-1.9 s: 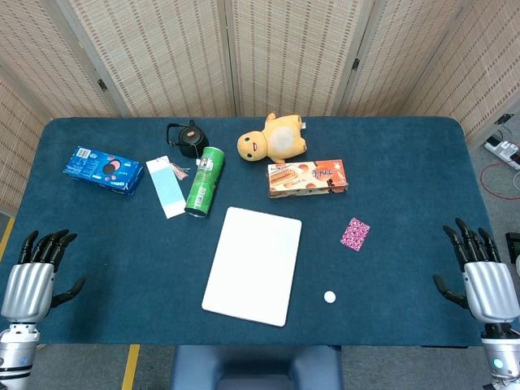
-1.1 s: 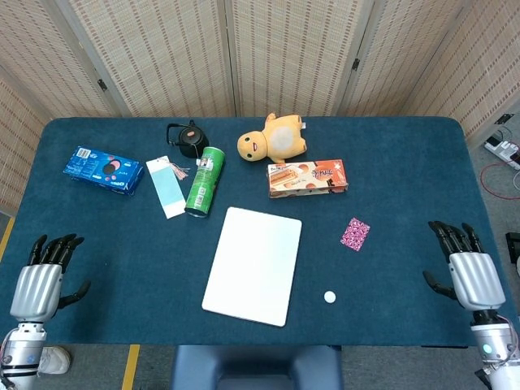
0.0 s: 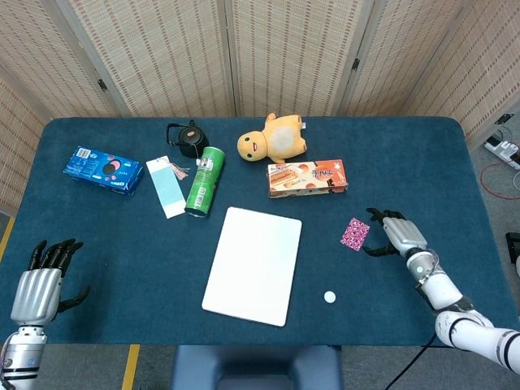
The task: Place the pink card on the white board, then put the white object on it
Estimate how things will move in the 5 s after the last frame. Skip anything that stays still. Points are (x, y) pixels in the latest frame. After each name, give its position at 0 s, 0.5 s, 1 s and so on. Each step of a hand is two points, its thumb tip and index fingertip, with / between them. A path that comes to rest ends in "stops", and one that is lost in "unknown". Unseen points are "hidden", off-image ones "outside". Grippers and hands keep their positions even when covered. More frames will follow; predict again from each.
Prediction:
right robot hand: (363, 248)/(367, 210) (354, 245)/(357, 208) (346, 247)/(348, 210) (335, 251)/(332, 212) (354, 255)/(351, 215) (356, 255)/(354, 219) (355, 255)/(352, 220) (354, 254)/(350, 221) (356, 254)/(352, 221) (355, 254)/(353, 222) (344, 251)/(345, 226)

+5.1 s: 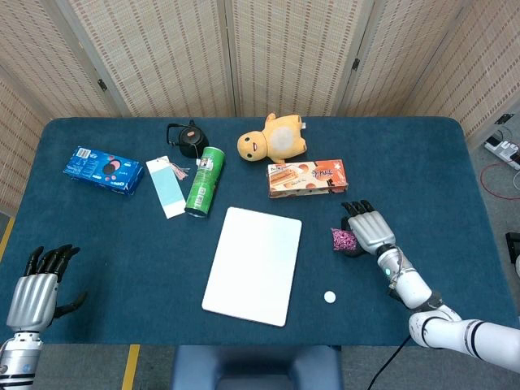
pink patterned card: (345, 240) (303, 239) (275, 238) (269, 234) stops
small white disc: (330, 297) (330, 297) (330, 297) (330, 297) (330, 297) (330, 297) (330, 297) (330, 297) (329, 298) (328, 295) (310, 262)
right robot hand: (341, 250)/(343, 227) (303, 250)/(299, 226) (280, 251)/(273, 222) (286, 256)/(272, 217) (320, 275)/(308, 242) (337, 309)/(325, 280) (334, 310)/(323, 284) (331, 304)/(323, 285) (330, 305)/(323, 287) (329, 301)/(323, 284) (312, 269)/(306, 251)

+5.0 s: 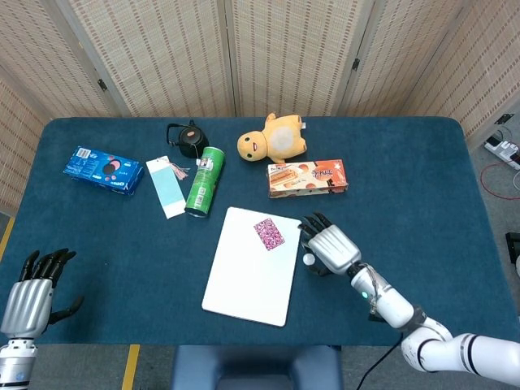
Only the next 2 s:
small white disc: (309, 259) (287, 241) (275, 237) stops
right robot hand: (310, 266)/(305, 249) (287, 249)/(281, 230) (274, 244)/(268, 224) (273, 241)/(265, 217) (279, 239)/(264, 206)

